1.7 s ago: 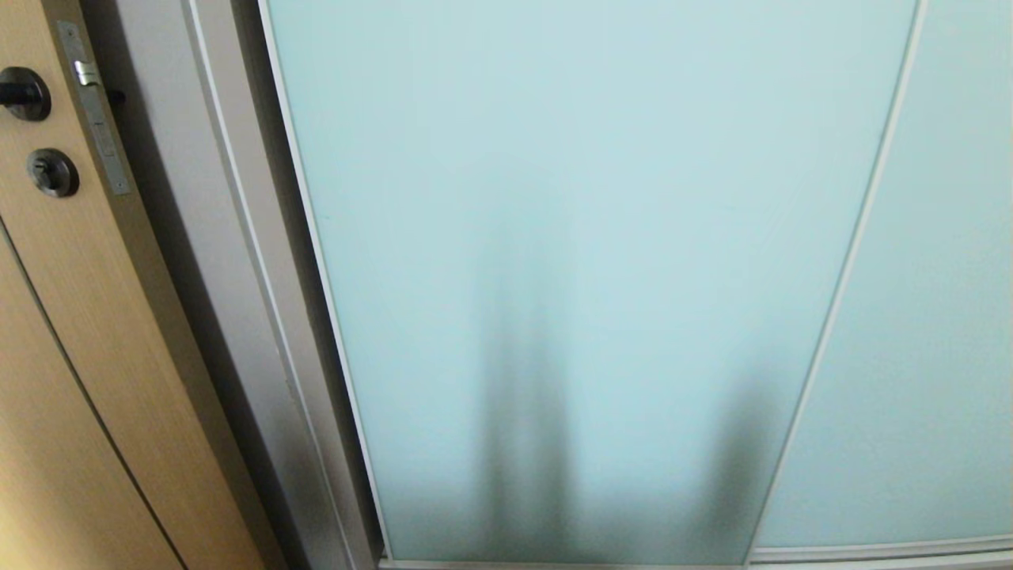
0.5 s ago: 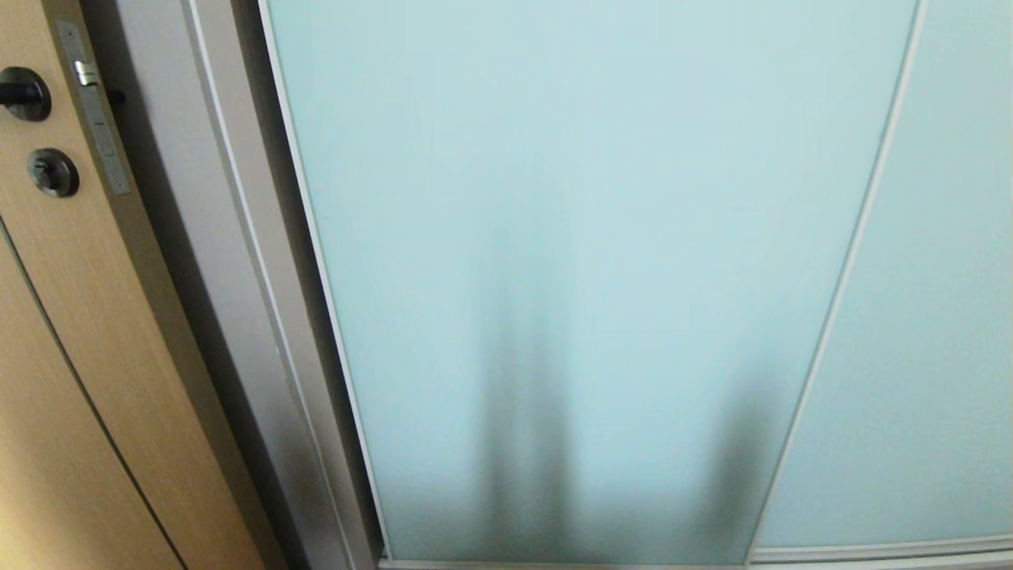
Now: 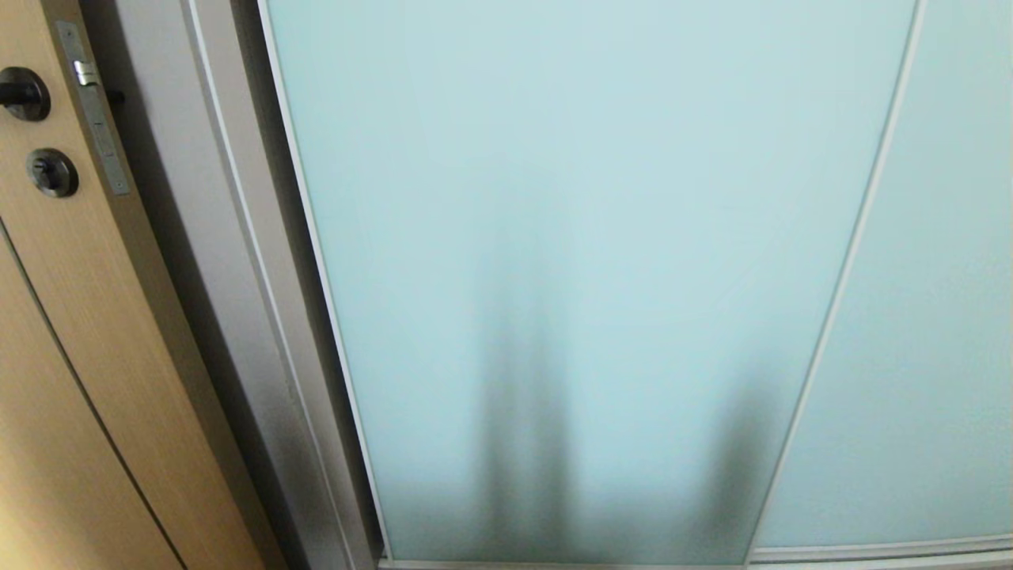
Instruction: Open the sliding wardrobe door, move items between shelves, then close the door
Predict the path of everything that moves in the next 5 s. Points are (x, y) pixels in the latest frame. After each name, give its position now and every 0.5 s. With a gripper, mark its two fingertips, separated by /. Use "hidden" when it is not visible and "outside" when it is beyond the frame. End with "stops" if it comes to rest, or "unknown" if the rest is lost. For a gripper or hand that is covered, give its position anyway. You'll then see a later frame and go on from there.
light blue sliding wardrobe door: (582, 261) (582, 261) (582, 261) (582, 261) (582, 261) (582, 261) (582, 261) (582, 261) (584, 261) (620, 262) (670, 262)
robot's left gripper: outside outside (50, 216)/(52, 216) (163, 207)/(165, 207) (214, 214)/(215, 213) (236, 214)/(238, 214) (258, 217)/(259, 217) (274, 219)/(275, 219) (297, 229)/(298, 229) (329, 230)/(330, 230) (378, 236)/(379, 236)

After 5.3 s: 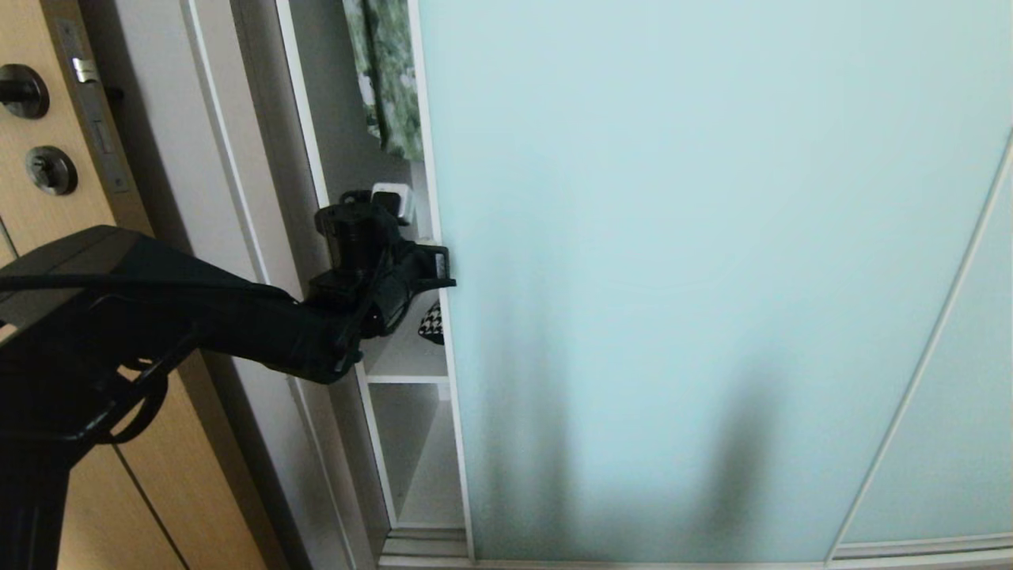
light blue sliding wardrobe door: (703, 263) (763, 267) (808, 270) (845, 273) (874, 275) (903, 277) (925, 280) (941, 281) (955, 283) (966, 284) (971, 285)
robot's left gripper: (427, 246)/(428, 246) (497, 272)/(498, 272) (519, 271)/(520, 271) (478, 232)/(480, 232) (374, 207)/(375, 207) (92, 193)/(95, 192) outside outside outside stops

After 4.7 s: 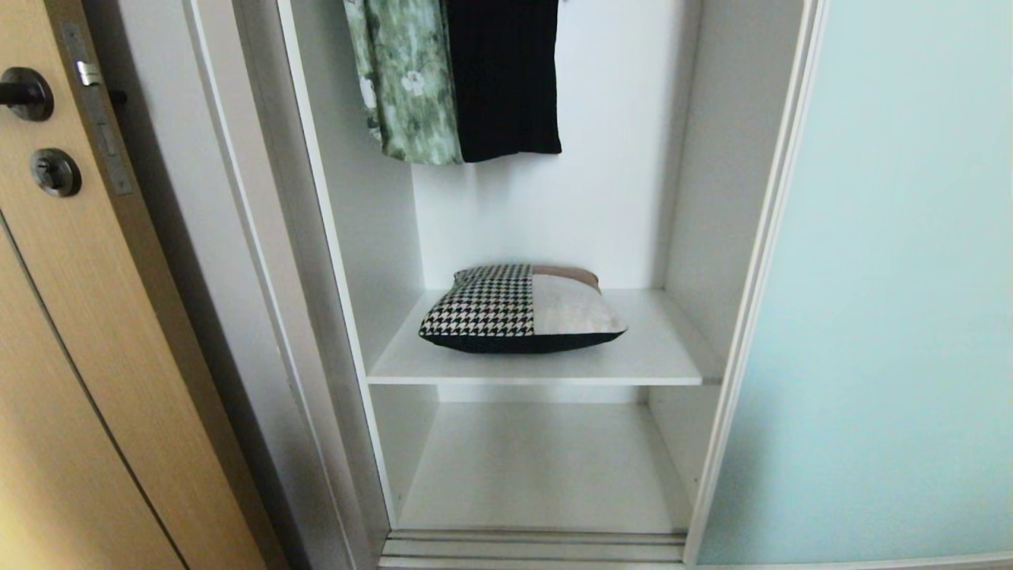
robot's left gripper: outside outside outside outside outside outside (13, 377)/(15, 377) (263, 225)/(265, 225) (381, 273)/(381, 273) (399, 302)/(400, 301) (397, 317)/(398, 317)
robot's right gripper: outside outside outside outside outside (776, 315)/(777, 315) (657, 296)/(658, 296) (613, 310)/(614, 311) (617, 325)/(639, 331) (598, 326)/(634, 338) (591, 323)/(628, 335)

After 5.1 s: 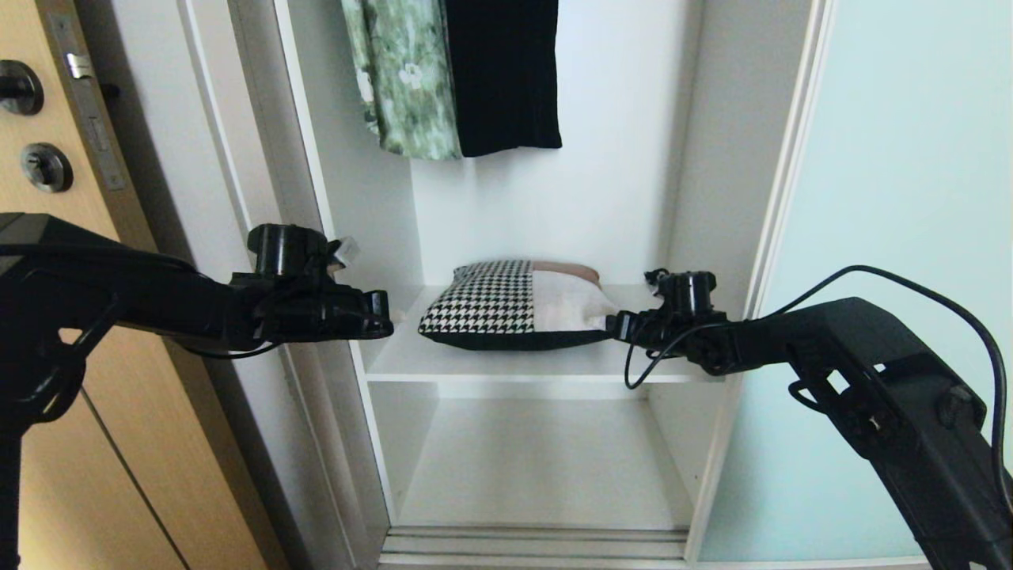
houndstooth patchwork cushion: (522, 310) (521, 310) (520, 309) (517, 309) (519, 309) (543, 321) stops
robot's left gripper: (396, 318)/(397, 317) (393, 313)/(393, 313) (390, 316)/(391, 316) (390, 314)/(391, 314) (396, 327)/(397, 327) (393, 345)/(394, 345) (399, 354)/(409, 351) (415, 345)/(445, 336) (444, 352)/(480, 343) (448, 347)/(478, 340) (456, 341)/(458, 341)
robot's right gripper: (591, 320)/(627, 332) (598, 312)/(633, 325) (598, 316)/(626, 327) (607, 326)/(608, 326) (618, 332)/(619, 333) (654, 345)/(655, 346) (664, 345)/(665, 346) (662, 345)/(664, 345) stops

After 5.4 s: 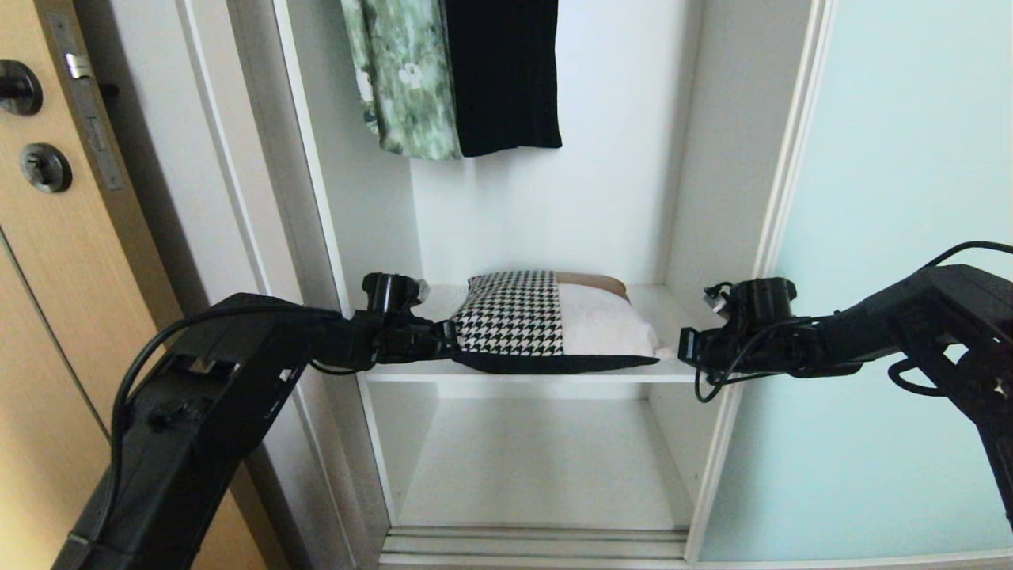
light blue sliding wardrobe door: (972, 285) (972, 285) (972, 285) (972, 285) (972, 285) (970, 284) (945, 271) (914, 254) (906, 244) (918, 235) (935, 222)
houndstooth patchwork cushion: (549, 326) (557, 333) (564, 342) (564, 368) (569, 438) (591, 460) (601, 466) (602, 477) (599, 475) (593, 464) (586, 459)
robot's left gripper: (453, 341)/(455, 340) (456, 334)/(458, 333) (449, 321)/(452, 321) (432, 307)/(435, 307) (396, 310)/(399, 309) (375, 349)/(379, 349) (376, 347)/(380, 347) (379, 342)/(382, 343) (387, 343)/(390, 342) stops
robot's right gripper: (661, 354)/(662, 355) (664, 343)/(665, 344) (682, 328)/(683, 329) (705, 318)/(706, 319) (751, 327)/(752, 328) (846, 331)/(845, 332) (838, 344)/(837, 345) (839, 344)/(838, 346) (825, 353)/(824, 354) (806, 361)/(805, 363) (790, 365)/(790, 366)

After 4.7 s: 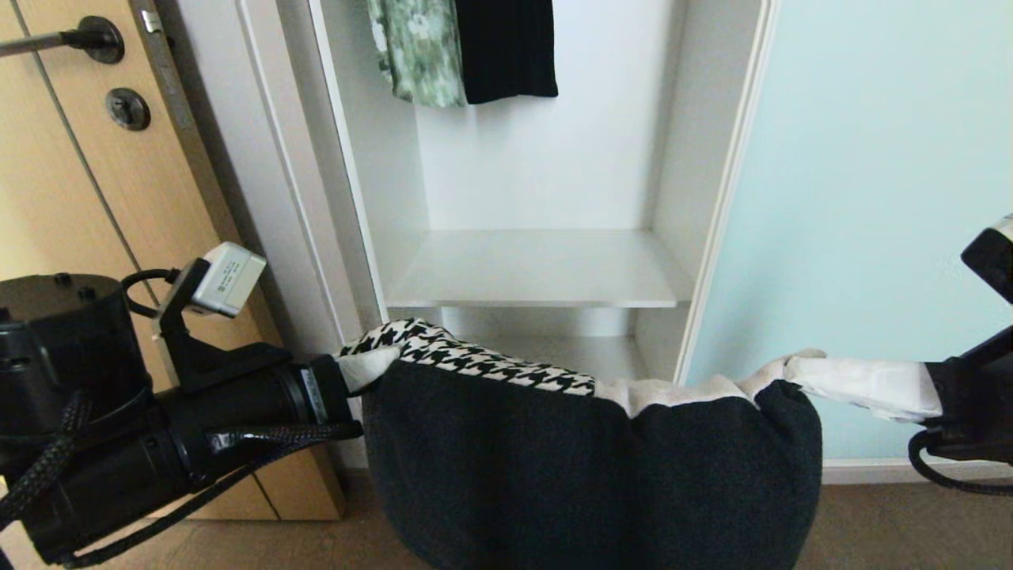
light blue sliding wardrobe door: (924, 231) (939, 218) (947, 206) (950, 194) (953, 182) (960, 173) (967, 168) (971, 167) stops
houndstooth patchwork cushion: (590, 467) (584, 456) (576, 453) (575, 443) (573, 433) (573, 424) (567, 403) (556, 371) (544, 340) (540, 277) (554, 211)
robot's left gripper: (388, 348)/(392, 348) (391, 352)/(395, 352) (395, 355)/(399, 355) (398, 361)/(401, 361) (398, 360)/(401, 360) (400, 363)/(404, 362) (403, 365)/(407, 365) (404, 367)/(408, 367) (406, 310)/(410, 310) (411, 221)/(414, 220) (420, 153)/(423, 152)
robot's right gripper: (798, 363)/(797, 365) (784, 367)/(784, 369) (771, 370)/(771, 372) (765, 375)/(765, 376) (760, 373)/(760, 374) (757, 374)/(757, 376) (752, 375)/(753, 376) (738, 373)/(738, 374) (685, 316)/(686, 317) (678, 220)/(678, 221) (706, 148)/(706, 150)

